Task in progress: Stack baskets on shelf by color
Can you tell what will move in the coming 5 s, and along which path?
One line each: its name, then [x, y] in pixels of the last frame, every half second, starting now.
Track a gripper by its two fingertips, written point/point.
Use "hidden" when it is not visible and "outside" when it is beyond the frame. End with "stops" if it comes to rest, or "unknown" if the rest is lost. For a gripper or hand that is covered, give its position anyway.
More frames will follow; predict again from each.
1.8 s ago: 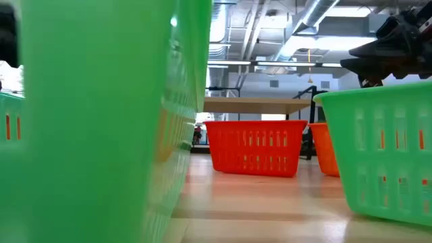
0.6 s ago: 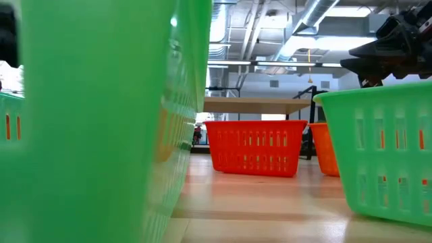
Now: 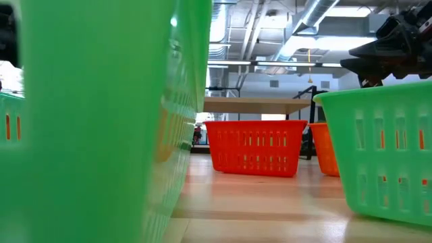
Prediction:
right gripper: [348, 52]/[340, 63] [348, 52]/[340, 63] [347, 49]/[341, 64] [349, 19]/[343, 31] [357, 0]/[348, 9] [384, 42]/[373, 45] [404, 92]/[392, 88] [398, 112]/[382, 109] [393, 129]/[376, 128] [386, 140]/[376, 139] [381, 129]/[377, 128]
left gripper: [61, 47]/[67, 59] [61, 46]/[67, 58] [61, 42]/[67, 58] [61, 32]/[67, 50] outside outside outside outside outside outside outside

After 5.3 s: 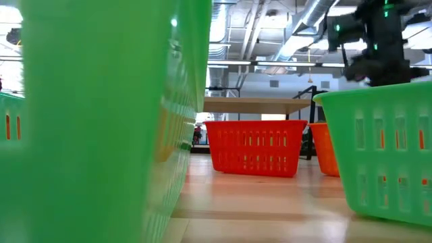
red slotted basket: hidden hidden [286, 62] [283, 71] [281, 79] [279, 88] stops
right gripper: [382, 115]/[378, 114] [341, 83]/[337, 82] [300, 51]/[297, 51] [299, 61]/[294, 60] [297, 71]/[291, 70] [296, 80]/[288, 79] [335, 54]/[325, 47] [374, 27]/[362, 16] [353, 50]/[347, 46] [315, 97]/[304, 94] [313, 128]/[291, 125]

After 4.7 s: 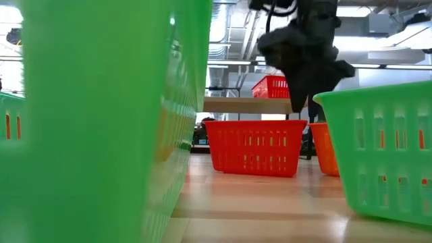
red slotted basket: [255, 148] [254, 148] [281, 148] [269, 72] [269, 36] [278, 54] [280, 65] [282, 72] [282, 79] [281, 84] [281, 84]
orange slotted basket: [358, 150] [358, 150] [381, 150] [390, 150] [395, 150] stops
right gripper: [312, 118]/[296, 113] [313, 134]/[288, 132] [304, 138]/[299, 137] [289, 63]/[285, 62] [285, 30]/[282, 28] [292, 51]/[289, 50] [291, 61]/[288, 59] [292, 65]/[289, 64] [294, 70]/[287, 68] [290, 71]/[279, 67] [259, 59]/[248, 47]

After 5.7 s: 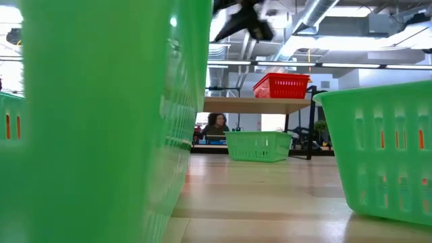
green slotted basket: [98, 125] [98, 125] [98, 125] [98, 125] [98, 125] [98, 125] [98, 125] [117, 126] [145, 127] stops
orange slotted basket: hidden hidden hidden hidden hidden hidden hidden hidden [205, 146] [228, 146] [251, 146]
right gripper: [215, 41]/[206, 19] [196, 66]/[184, 50] [177, 91]/[162, 80] [155, 114]/[138, 107] [125, 126]/[104, 120] [106, 132]/[86, 127] [93, 136]/[74, 133] [92, 140]/[78, 137] [117, 137]/[106, 135] [173, 125]/[159, 122] [228, 114]/[212, 109]

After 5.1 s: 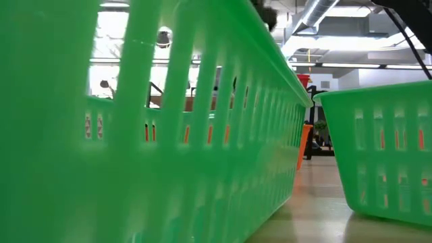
orange slotted basket: [255, 146] [255, 146] [251, 146] [249, 146] [250, 146] [243, 126] [229, 77] [230, 52] [233, 69] [232, 84] [232, 87]
right gripper: [240, 111]/[223, 107] [239, 122]/[220, 117] [234, 130]/[216, 125] [232, 132]/[215, 128] [228, 134]/[217, 131] [226, 117]/[222, 116] [229, 69]/[225, 68] [235, 45]/[231, 44] [239, 63]/[234, 61] [242, 76]/[230, 74] [267, 70]/[253, 67]

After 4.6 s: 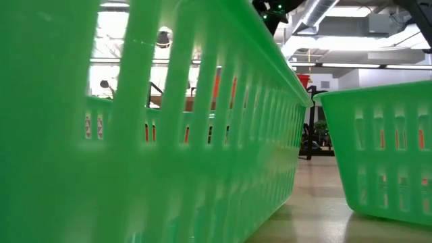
green slotted basket: hidden hidden hidden hidden hidden hidden hidden [227, 95] [195, 51] [181, 53] [180, 72]
right gripper: [243, 79]/[229, 76] [273, 67]/[259, 64] [303, 55]/[289, 52] [309, 72]/[294, 69] [299, 108]/[282, 105] [286, 134]/[273, 131] [269, 128]/[265, 127] [245, 88]/[241, 87] [210, 45]/[206, 43] [191, 50]/[187, 48] [189, 68]/[186, 67]

